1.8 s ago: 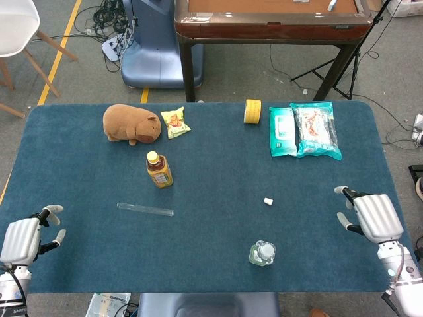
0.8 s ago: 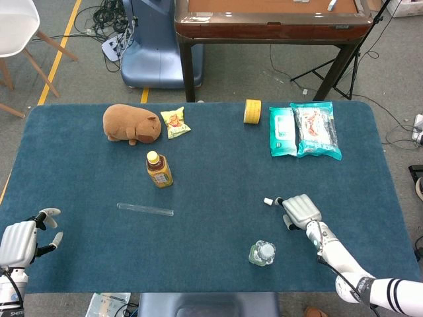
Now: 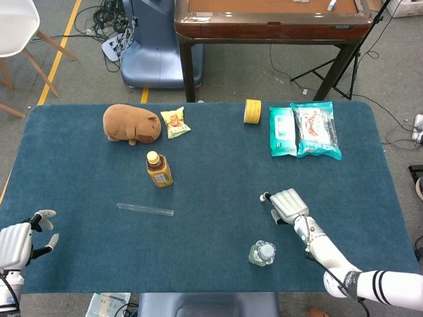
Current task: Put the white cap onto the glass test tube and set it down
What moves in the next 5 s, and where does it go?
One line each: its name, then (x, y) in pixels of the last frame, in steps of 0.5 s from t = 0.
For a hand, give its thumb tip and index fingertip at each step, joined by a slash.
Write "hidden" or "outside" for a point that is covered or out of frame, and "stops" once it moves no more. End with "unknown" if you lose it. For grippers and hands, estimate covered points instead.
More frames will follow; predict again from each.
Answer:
glass test tube: (145, 209) (145, 209) (145, 209) (145, 209) (145, 209) (145, 209) (145, 210) (146, 210) (141, 211) (133, 215) (131, 219)
left robot hand: (57, 234)/(55, 213) (69, 224)/(70, 203) (102, 213)/(107, 194) (130, 213)/(137, 196) (145, 215)/(151, 201) (147, 215)/(152, 203) (145, 214)/(149, 205) (145, 214)/(148, 205) (142, 215)/(144, 206) (135, 219)/(137, 210) (134, 223)/(136, 214)
right robot hand: (272, 211)/(262, 199) (286, 202)/(279, 180) (310, 195)/(308, 163) (326, 196)/(326, 161) (335, 198)/(337, 164) (339, 199)/(342, 165) (341, 199)/(343, 165) (341, 200)/(344, 166) (328, 202)/(329, 172) (300, 202)/(299, 181) (278, 201)/(276, 186)

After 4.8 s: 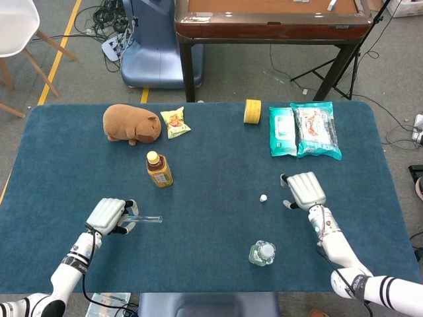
white cap: (263, 198) (263, 198) (263, 198) (263, 198) (263, 198) (259, 198) (241, 198) (211, 199) (196, 204) stops
glass test tube: (132, 219) (130, 219) (129, 219) (129, 219) (128, 219) (127, 216) (132, 211) (146, 211) (158, 213) (165, 213) (166, 212)
left robot hand: (134, 223)/(136, 214) (133, 223)/(135, 215) (132, 223)/(134, 215) (132, 223)/(133, 215) (130, 223)/(132, 215) (130, 220)/(132, 212) (135, 215)/(137, 206) (149, 216)/(152, 206) (161, 217)/(163, 208) (169, 217)/(171, 208) (170, 216)/(172, 207)
right robot hand: (284, 201)/(282, 184) (268, 201)/(267, 189) (262, 202)/(261, 192) (262, 202)/(262, 193) (262, 201)/(262, 194) (257, 201)/(258, 194) (239, 202)/(240, 194) (210, 204)/(209, 195) (196, 209)/(195, 200) stops

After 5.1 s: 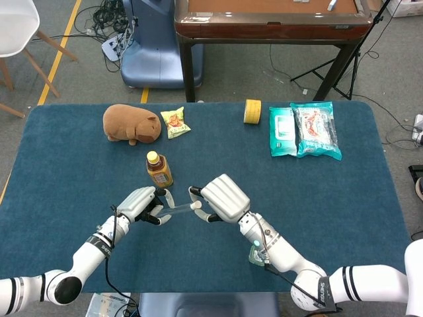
white cap: (196, 205) (195, 205) (194, 205) (193, 206) (190, 207) (183, 211) (187, 215) (189, 217) stops
glass test tube: (166, 211) (165, 211) (164, 210) (163, 210) (160, 208) (156, 208) (161, 211) stops
left robot hand: (171, 216)/(172, 207) (171, 215)/(173, 206) (169, 214)/(171, 205) (168, 214)/(169, 205) (162, 212)/(164, 203) (155, 212)/(157, 203) (160, 214)/(162, 206) (161, 216)/(165, 204) (143, 211)/(148, 197) (109, 213)/(113, 198) (73, 217)/(74, 202)
right robot hand: (196, 210)/(195, 201) (194, 209)/(193, 200) (192, 210)/(192, 201) (192, 211)/(190, 199) (194, 216)/(179, 187) (225, 201)/(212, 169) (252, 193)/(243, 159) (262, 190)/(255, 156) (291, 189)/(283, 153) (322, 201)/(320, 167) (352, 216)/(358, 184)

